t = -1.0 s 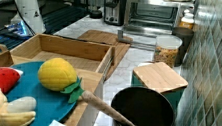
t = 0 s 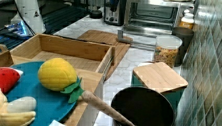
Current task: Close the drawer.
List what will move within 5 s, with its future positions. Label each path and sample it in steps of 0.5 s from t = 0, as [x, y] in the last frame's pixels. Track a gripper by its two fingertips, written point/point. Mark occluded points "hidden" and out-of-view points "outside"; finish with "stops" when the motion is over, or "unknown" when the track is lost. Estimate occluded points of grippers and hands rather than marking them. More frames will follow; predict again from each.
wooden drawer with black handle: [66, 56] [66, 56] [66, 56] [66, 56] [66, 56] [65, 57] [64, 57] [59, 61] [48, 73] [43, 78] [40, 81]
black robot gripper: [112, 11]/[114, 11] [108, 20]/[110, 19] [104, 28]/[105, 27] [97, 34]/[99, 33] [91, 40]/[92, 39] [86, 44]/[88, 43] [83, 46]/[85, 46] [81, 50]/[83, 49] [77, 60]/[79, 59] [69, 64]/[72, 64] [65, 67]/[67, 66]

